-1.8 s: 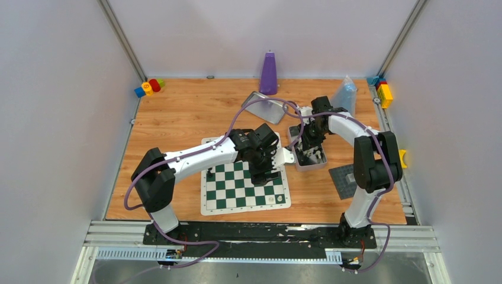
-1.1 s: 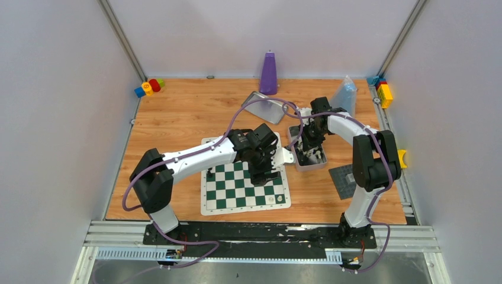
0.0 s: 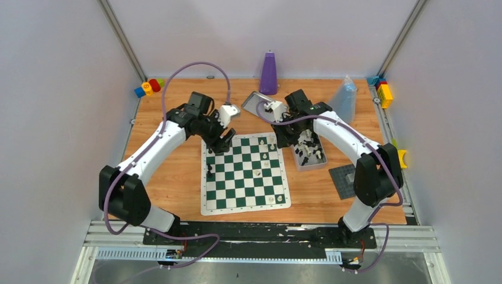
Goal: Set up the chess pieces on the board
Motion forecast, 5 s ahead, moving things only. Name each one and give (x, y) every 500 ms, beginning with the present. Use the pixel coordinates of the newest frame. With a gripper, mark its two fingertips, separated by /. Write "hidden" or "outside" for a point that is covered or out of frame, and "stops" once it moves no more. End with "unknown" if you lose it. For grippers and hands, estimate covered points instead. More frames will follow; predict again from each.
robot's left gripper: (220, 138)/(229, 150) (205, 130)/(217, 141) stops
robot's right gripper: (279, 147)/(280, 145) (266, 166)/(267, 165) (265, 171)/(266, 170) (266, 172)/(267, 171) (265, 171)/(268, 166) (264, 148)/(268, 144) stops

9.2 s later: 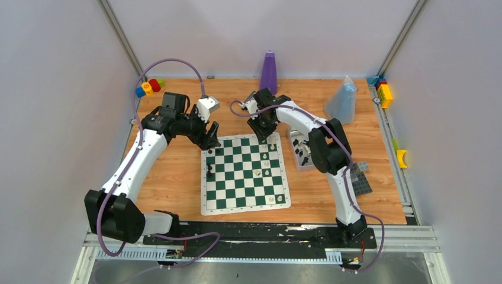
robot's left gripper: (207, 132)/(218, 144) (213, 138)/(223, 151) (219, 141)/(227, 154) (194, 137)/(206, 147) (194, 138)/(206, 148) (194, 138)/(206, 148) (198, 139)/(209, 147) (218, 128)/(225, 129) (237, 131)/(240, 128) (244, 133)/(246, 131) (245, 134)/(247, 132)
robot's right gripper: (261, 141)/(264, 138) (263, 130)/(269, 125) (265, 154)/(270, 148) (254, 173)/(258, 165) (255, 176)/(259, 169) (256, 176)/(258, 172) (255, 168)/(257, 165) (248, 139)/(250, 136) stops

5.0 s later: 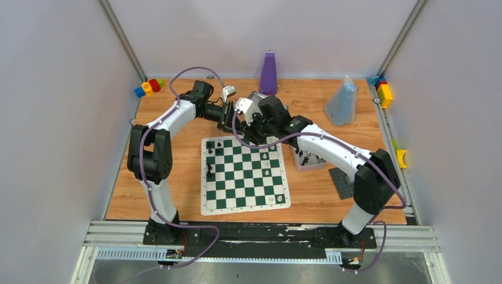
white chess piece: hidden hidden hidden (253, 145) hidden (278, 183) (278, 185) (278, 187) stops
robot's left gripper: (245, 134)/(247, 132) (246, 133)/(246, 133) (245, 134)/(245, 134) (253, 143)/(253, 143) (285, 167)/(285, 167) (282, 180)/(282, 180) (280, 185)/(280, 185) (281, 187)/(281, 187) (280, 187)/(280, 187) (280, 186)/(281, 190) (279, 176)/(280, 186)
robot's right gripper: (245, 138)/(247, 135) (245, 139)/(247, 135) (245, 143)/(253, 131) (287, 125)/(298, 116) (304, 132)/(315, 125) (305, 132)/(316, 126) (305, 132)/(316, 126) (304, 132)/(316, 126) (304, 132)/(315, 126) (304, 133)/(315, 127) (304, 139)/(312, 135)

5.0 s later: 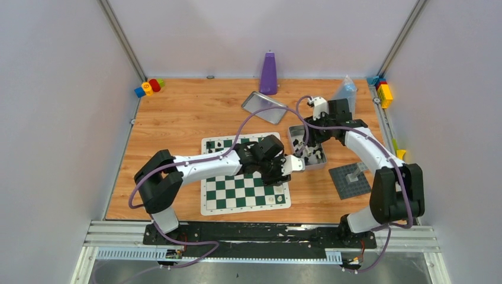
white chess piece: (307, 151) (307, 151) hidden hidden (299, 143) (275, 132) (268, 136) (268, 136) (268, 136) (268, 137) hidden
robot's left gripper: (279, 175)/(280, 185) (268, 159)/(270, 170) (267, 157)/(269, 169) (264, 155)/(267, 166) (252, 133)/(257, 141) (263, 134)/(267, 136) (265, 136)/(269, 136) (267, 135)/(269, 135) (267, 134)/(268, 134) (264, 135)/(265, 135) (274, 146)/(275, 147)
robot's right gripper: (304, 140)/(312, 136) (306, 147)/(312, 145) (306, 153)/(311, 151) (307, 150)/(310, 148) (302, 137)/(305, 135) (274, 140)/(276, 136) (267, 143)/(269, 140) (268, 143)/(270, 139) (267, 143)/(270, 138) (278, 143)/(287, 130) (310, 125)/(323, 118)

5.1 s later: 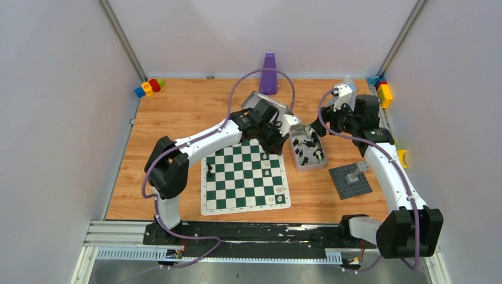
robot's left gripper: (280, 151)/(280, 152) (280, 165)/(281, 167) (280, 170)/(280, 171) (279, 169)/(280, 171) (279, 169)/(279, 171) (277, 166)/(279, 171) (276, 165)/(279, 174) (270, 145)/(275, 158) (264, 144)/(269, 157) stops
robot's right gripper: (311, 125)/(325, 119) (313, 126)/(326, 121) (312, 128)/(326, 122) (312, 128)/(325, 123) (311, 129)/(324, 124) (310, 133)/(323, 128) (310, 136)/(322, 131) (308, 144)/(315, 140) (311, 146)/(316, 143) stops

